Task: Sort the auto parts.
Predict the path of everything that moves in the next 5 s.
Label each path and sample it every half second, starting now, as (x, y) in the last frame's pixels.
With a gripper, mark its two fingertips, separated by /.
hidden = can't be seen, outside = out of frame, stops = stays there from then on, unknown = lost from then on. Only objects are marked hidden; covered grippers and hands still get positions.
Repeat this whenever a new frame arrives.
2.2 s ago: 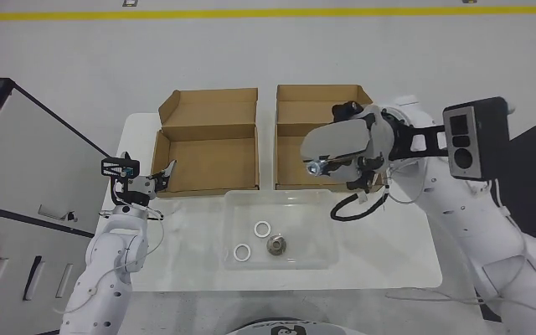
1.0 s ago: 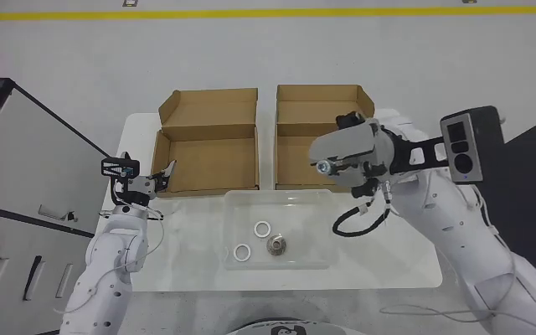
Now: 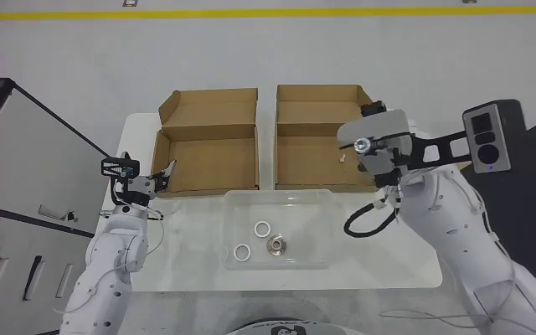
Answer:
small silver bolt: (362, 146) (352, 145) (347, 139) (320, 117) (290, 100) (286, 102) hidden hidden hidden hidden hidden
robot's right gripper: (364, 144)/(364, 142) (351, 144)/(350, 142) (351, 144)/(350, 142) (311, 101)/(311, 100) (290, 104)/(290, 103) (286, 107)/(286, 106) (305, 105)/(305, 105) (318, 127)/(318, 127) (316, 148)/(316, 148) (323, 150)/(323, 149) (328, 160)/(328, 159)

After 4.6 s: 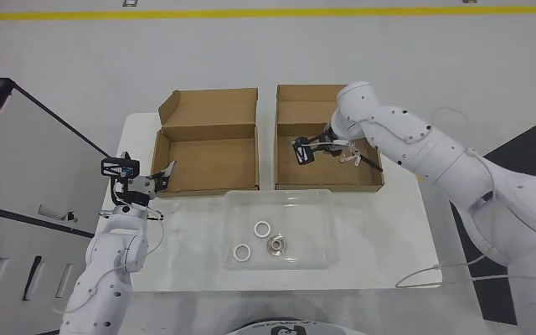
robot's left gripper: (124, 156)/(178, 163) (124, 156)/(178, 163) (124, 156)/(178, 163) (124, 156)/(178, 163) (124, 156)/(178, 163) (124, 156)/(178, 163) (124, 156)/(178, 163) (124, 156)/(178, 163) (124, 156)/(178, 163) (124, 156)/(178, 163) (151, 146)/(203, 164)
robot's right gripper: (325, 150)/(325, 150) (328, 160)/(328, 159) (322, 164)/(322, 164) (322, 167)/(322, 167) (322, 177)/(313, 139) (304, 160)/(304, 111) (309, 156)/(316, 88) (336, 153)/(347, 81) stops

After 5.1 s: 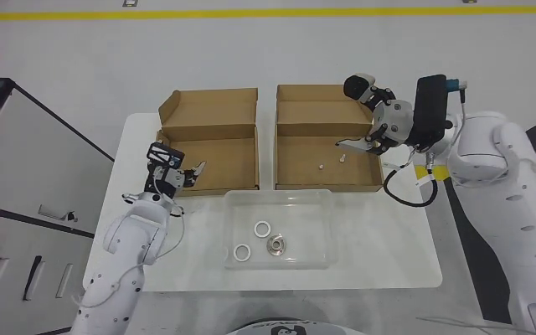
white ring: (242, 252) (242, 252) (242, 252) (250, 265) (250, 265) (250, 265) (250, 265) (250, 265) (250, 265) (250, 265) hidden
robot's left gripper: (157, 144)/(207, 165) (187, 141)/(227, 174) (204, 144)/(233, 183) (214, 159)/(235, 201) (203, 144)/(233, 185) (219, 154)/(244, 202) (220, 155)/(245, 204) (238, 167)/(254, 223) (257, 187)/(267, 245) (259, 206)/(261, 267) (264, 207)/(267, 267)

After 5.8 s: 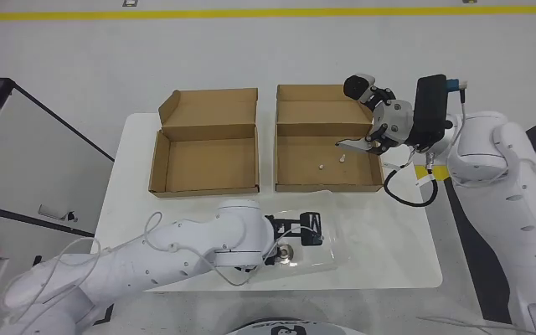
round metal flange: (284, 253) (284, 253) (284, 253) (284, 253) (284, 253) (284, 253) (284, 253) (284, 253) (286, 249) (286, 236) (283, 218)
robot's left gripper: (276, 219)/(277, 267) (283, 231)/(283, 269) (284, 237)/(283, 266) (286, 240)/(284, 270) (284, 242)/(283, 271) (284, 239)/(282, 267) (282, 241)/(281, 267) (283, 242)/(281, 265) (283, 247)/(282, 254) (287, 230)/(287, 237) (284, 213)/(283, 221)

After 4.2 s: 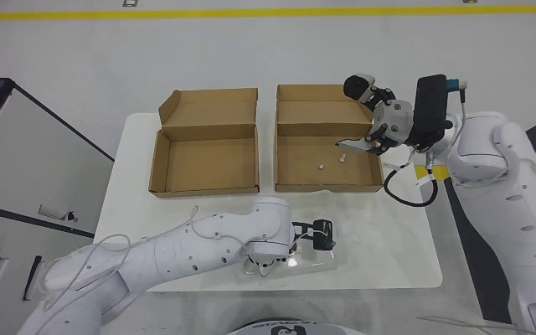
round metal flange: (287, 246) (285, 229) (282, 211) (270, 200) (255, 196) (249, 193) (215, 178) (172, 169) (138, 163) (147, 176) (92, 167)
robot's left gripper: (285, 243)/(285, 250) (288, 219)/(288, 227) (278, 206)/(279, 214) (269, 194)/(270, 203) (255, 189)/(255, 200) (255, 189)/(255, 200) (219, 170)/(213, 185) (194, 167)/(184, 184) (148, 153)/(133, 169) (159, 171)/(145, 183) (113, 162)/(97, 175)

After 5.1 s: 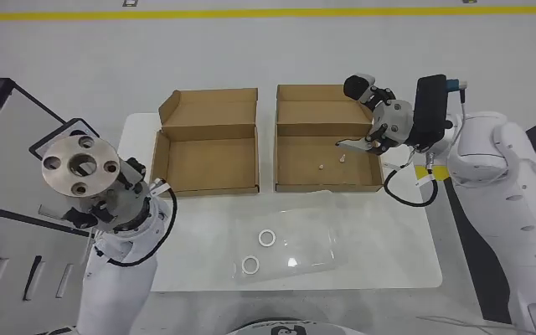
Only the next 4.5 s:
round metal flange: (81, 166) (130, 167) (142, 171) (93, 167) (94, 165) (111, 133) (153, 104) (190, 97) (215, 138) (225, 159)
robot's left gripper: (101, 161)/(84, 174) (142, 162)/(129, 175) (154, 167)/(141, 179) (110, 163)/(94, 176) (111, 163)/(95, 176) (117, 105)/(105, 115) (171, 98)/(172, 102) (190, 91)/(195, 95) (213, 140)/(217, 146) (224, 158)/(227, 164)

